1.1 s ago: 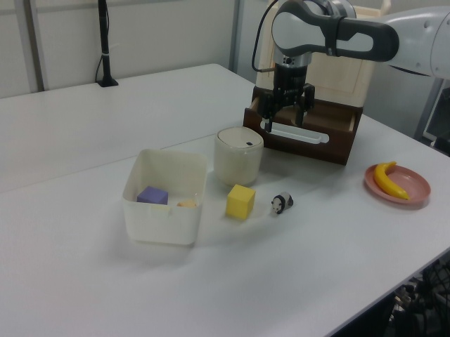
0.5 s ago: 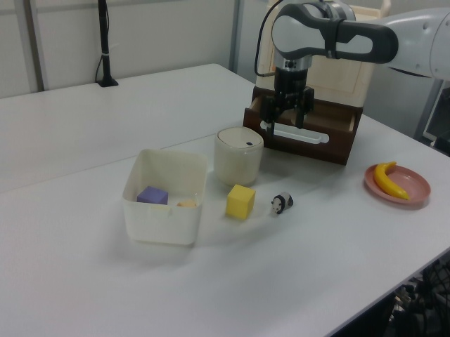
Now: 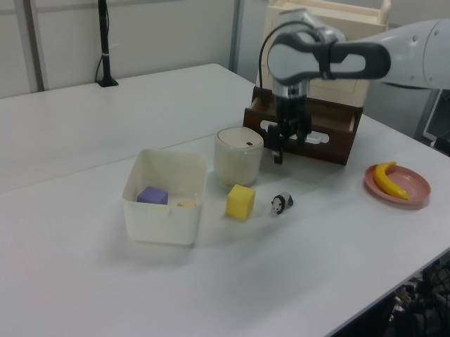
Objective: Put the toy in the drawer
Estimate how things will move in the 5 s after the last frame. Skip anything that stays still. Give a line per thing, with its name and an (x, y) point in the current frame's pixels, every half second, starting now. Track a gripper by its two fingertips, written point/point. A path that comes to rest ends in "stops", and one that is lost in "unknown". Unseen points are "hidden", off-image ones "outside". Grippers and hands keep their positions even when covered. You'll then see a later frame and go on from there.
panda toy: (282, 203) (282, 203) (282, 203) (282, 203) (282, 203) (280, 203) (269, 200) (267, 184) (266, 151) (271, 113) (294, 96)
gripper: (300, 151)/(279, 162) (294, 181)/(285, 197) (291, 186)/(285, 204) (292, 187)/(284, 205) (291, 192)/(281, 210) (287, 196)/(274, 213) (281, 204)/(276, 211) (278, 206)/(278, 207) (270, 169)/(270, 169) (274, 132)/(274, 132) (301, 107)/(301, 107)

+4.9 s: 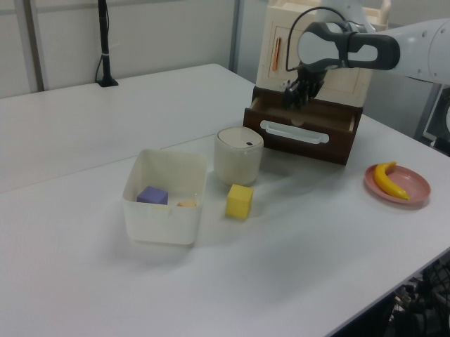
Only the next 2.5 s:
panda toy: (292, 92) (300, 106) (299, 125) stops
gripper: (295, 109)/(295, 109) (309, 118)/(304, 120) (320, 113)/(298, 121) (312, 109)/(289, 116) (303, 115)/(278, 121) (291, 125)/(267, 133)

